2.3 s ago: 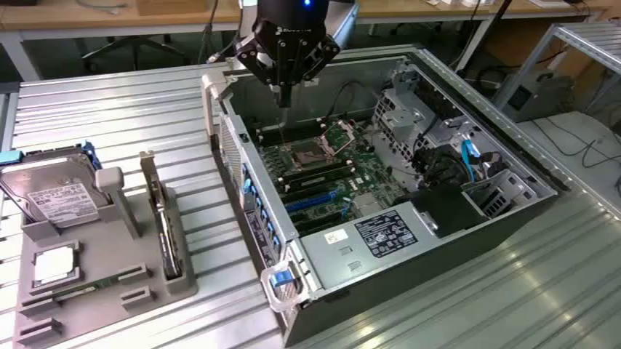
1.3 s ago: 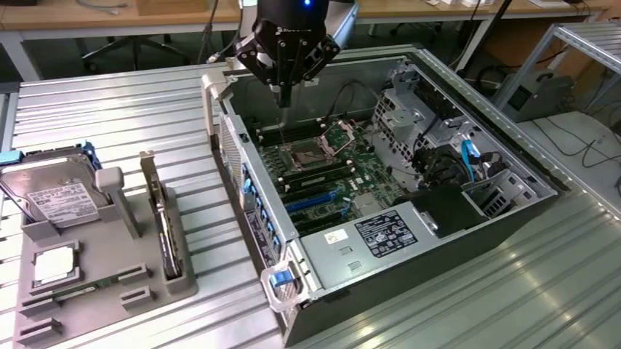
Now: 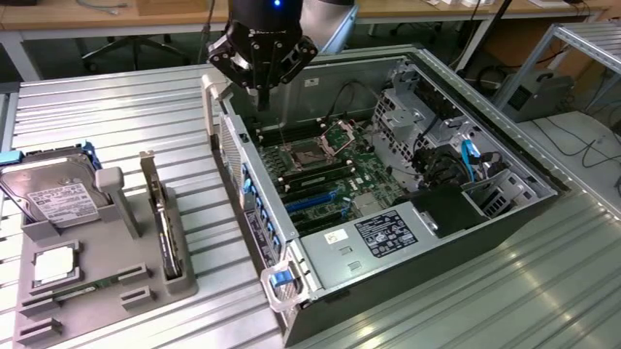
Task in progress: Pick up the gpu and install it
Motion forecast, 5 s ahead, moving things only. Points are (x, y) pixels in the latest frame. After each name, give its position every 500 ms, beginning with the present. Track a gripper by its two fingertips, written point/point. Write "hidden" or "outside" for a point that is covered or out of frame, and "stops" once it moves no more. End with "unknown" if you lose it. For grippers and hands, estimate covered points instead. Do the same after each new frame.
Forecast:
black two-finger gripper: (261, 110)/(267, 110) (251, 111)/(257, 111) (240, 113)/(246, 113) (229, 115)/(235, 114) (219, 117)/(224, 116) (201, 120)/(207, 119) (179, 124)/(185, 123) (163, 127)/(171, 126) (148, 130)/(156, 129) (138, 132)/(147, 131) (133, 133)/(142, 132)

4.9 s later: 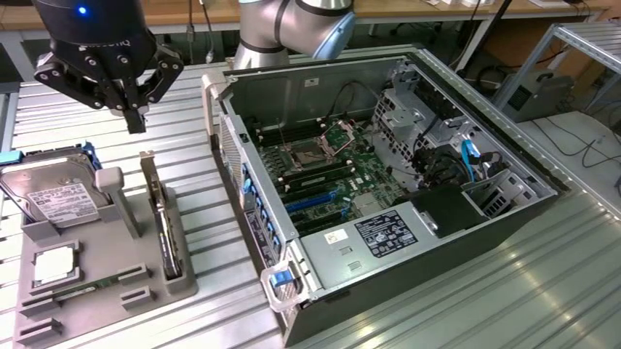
black two-finger gripper: (133, 133)/(142, 132) (132, 133)/(142, 132) (132, 138)/(141, 137) (131, 150)/(140, 149) (131, 159)/(140, 158) (130, 166)/(140, 165) (129, 169)/(138, 168) (127, 172)/(137, 171) (126, 175)/(135, 174) stops

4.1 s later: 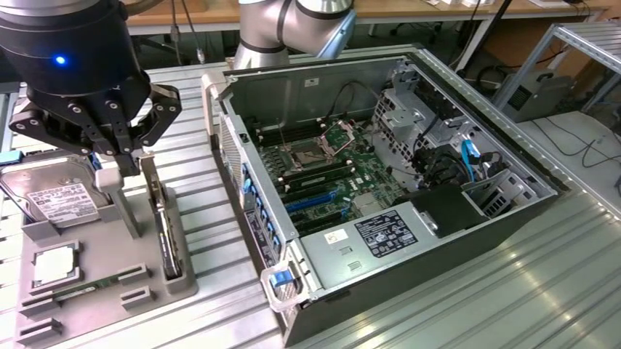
black two-finger gripper: (125, 175)/(135, 174) (123, 176)/(137, 174) (121, 177)/(139, 174) (117, 178)/(143, 173) (108, 179)/(152, 171) (105, 181)/(157, 172) (107, 186)/(159, 177) (111, 192)/(161, 183) (115, 198)/(164, 189) (120, 203)/(166, 194) (123, 207)/(169, 199)

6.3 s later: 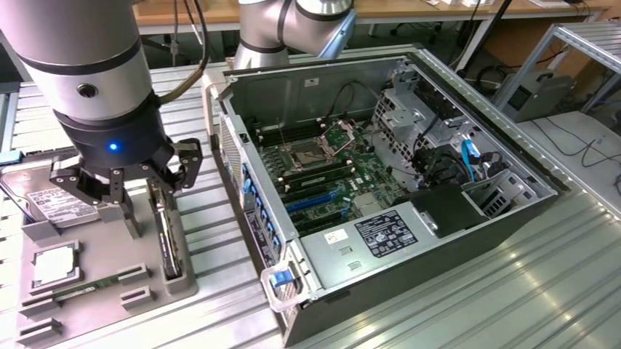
black two-finger gripper: (129, 217)/(172, 208) (130, 222)/(173, 213) (132, 226)/(174, 217) (134, 230)/(175, 221) (135, 232)/(176, 223) (136, 233)/(177, 225) (137, 235)/(178, 227) stops

